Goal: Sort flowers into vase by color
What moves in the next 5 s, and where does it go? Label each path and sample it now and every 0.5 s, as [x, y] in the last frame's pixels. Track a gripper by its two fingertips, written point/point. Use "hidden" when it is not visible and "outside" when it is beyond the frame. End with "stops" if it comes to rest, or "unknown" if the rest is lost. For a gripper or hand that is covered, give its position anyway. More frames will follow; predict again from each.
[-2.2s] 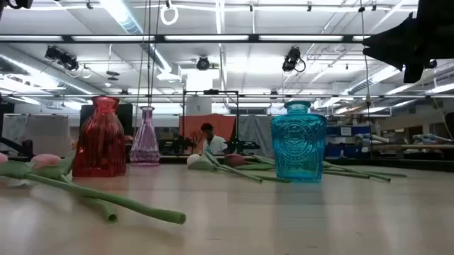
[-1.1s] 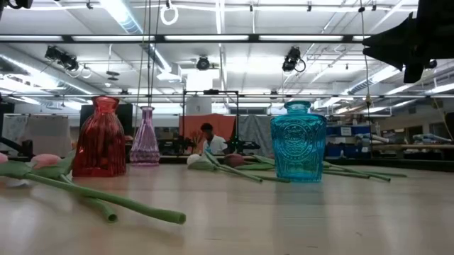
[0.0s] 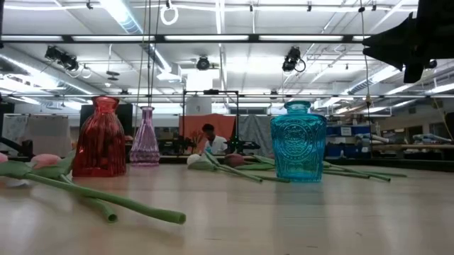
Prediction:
robot's left gripper: outside outside [117, 46]/[114, 30] [118, 46]/[115, 31] [127, 30]/[126, 15] [182, 37]/[188, 25] [205, 116]/[217, 107] [219, 139]/[231, 133] [231, 111]/[243, 102] [129, 11]/outside outside/[3, 81]
robot's right gripper: [363, 42]/[364, 51] [363, 42]/[364, 51] [363, 42]/[364, 51] [365, 36]/[365, 45] [365, 15]/[365, 25] outside/[338, 4] [305, 13]/[307, 17] [288, 45]/[290, 47] [291, 56]/[293, 58] [293, 53]/[295, 55] [286, 29]/[288, 32]

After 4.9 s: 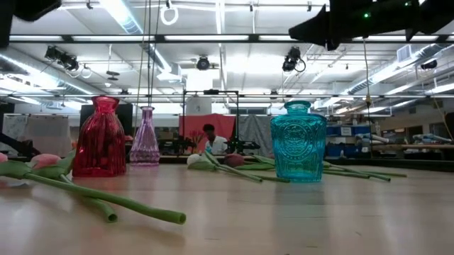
pink tulip: [65, 187] [65, 188] [65, 189] [59, 180] [43, 157] [32, 151] [29, 164] [27, 167] [28, 157] [33, 108] [85, 53]
pink tulip: [68, 181] [68, 181] [68, 181] [67, 179] [64, 173] [62, 170] stops
robot's left gripper: outside [4, 160]/[44, 143] [6, 192]/[47, 175] [23, 190]/[25, 189] [22, 155]/[22, 155] outside outside outside outside outside [103, 53]/[103, 52]
robot's right gripper: [289, 31]/[290, 35] [278, 35]/[280, 38] [278, 34]/[279, 37] [278, 34]/[279, 37] [278, 33]/[278, 36] [278, 36]/[278, 38] [278, 38]/[278, 41] [278, 40]/[278, 43] [278, 40]/[278, 42] stops

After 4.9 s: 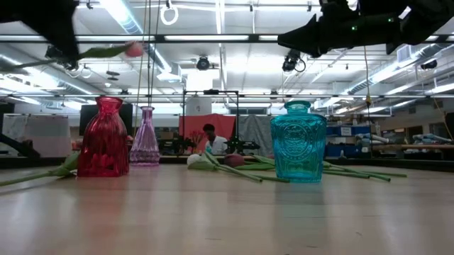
pink tulip: [72, 57] [136, 37] [163, 32] [166, 34] [175, 49] [160, 59] [157, 69] [164, 81] [165, 89] stops
robot's left gripper: [84, 59]/[84, 59] [151, 32]/[151, 32] [172, 21]/[172, 21] [172, 27]/[172, 27] [178, 47]/[178, 47] [162, 58]/[162, 58] [160, 68]/[160, 68] [166, 83]/[166, 83] [163, 89]/[166, 86] [143, 79]/[148, 76] [118, 83]/[125, 72]

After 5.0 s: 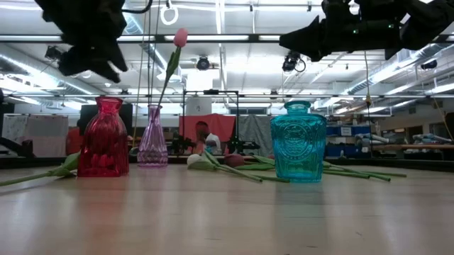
pink tulip: [62, 170] [62, 170] [62, 170] [64, 171] [61, 169] [82, 103] [128, 62] [161, 38] [176, 41] [171, 54] [163, 71]
red glass vase: [104, 140] [104, 140] [104, 140] [119, 141] [123, 141] stops
robot's left gripper: [118, 83]/[125, 72] [43, 108]/[61, 93] [21, 168]/[44, 160] [46, 177]/[62, 173] [37, 180]/[40, 180] [79, 99]/[79, 99] [136, 57]/[136, 57] [170, 23]/[170, 23] [181, 35]/[181, 35] [172, 41]/[172, 41] [164, 72]/[164, 72]

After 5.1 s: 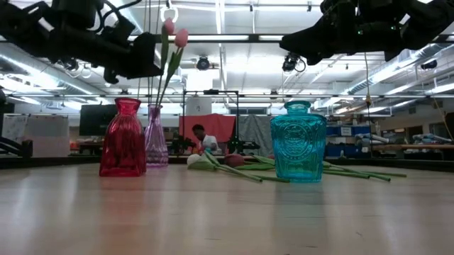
pink tulip: [161, 75] [160, 85] [160, 89] stops
dark red tulip: [294, 168] [294, 168] [294, 168] [294, 168] [296, 167] [291, 145] [269, 130] [243, 161] stops
tulip with green stem: [336, 169] [336, 169] [336, 169] [336, 169] [336, 168] [332, 155] [330, 148] [339, 167] stops
robot's left gripper: [163, 74]/[163, 74] [158, 86]/[164, 82] [150, 81]/[157, 79] [152, 74]/[159, 72] [150, 69]/[156, 66] stops
robot's right gripper: [282, 40]/[280, 44] [282, 48]/[280, 52] [295, 97]/[298, 98] [290, 139]/[290, 140] [286, 164]/[286, 163] [287, 159]/[287, 159] [259, 64]/[260, 64] [262, 28]/[262, 29] [242, 115]/[245, 119] [236, 153]/[239, 154] [241, 165]/[243, 165]

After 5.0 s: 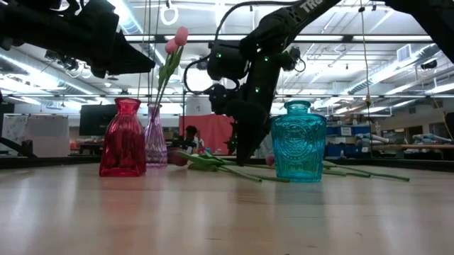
dark red tulip: [243, 164] [238, 164] [255, 101] [273, 38] [283, 13] [283, 30] [277, 67] [278, 71] stops
tulip with green stem: [339, 167] [339, 167] [339, 167] [339, 167] [339, 167] [339, 167] [339, 167] [339, 167] [337, 154] [333, 133] [303, 28]
dusky red tulip: [311, 169] [314, 169] [314, 169] [314, 169] [314, 169] [314, 169] [314, 169] [314, 169] [309, 168] [302, 167] [299, 167]
robot's left gripper: [151, 69]/[154, 64] [150, 70]/[154, 66] [147, 68]/[151, 64] [147, 66]/[152, 62] [147, 66]/[151, 63] [143, 66]/[149, 64] [142, 64]/[148, 63] [143, 63]/[149, 62] [142, 65]/[149, 63] stops
robot's right gripper: [241, 165]/[243, 165] [242, 163]/[242, 163] [235, 35]/[235, 36] outside outside [273, 23]/[271, 26] [304, 69]/[301, 83] [340, 144]/[347, 147] [334, 169]/[341, 168] [331, 153]/[332, 153] [295, 12]/[295, 13]

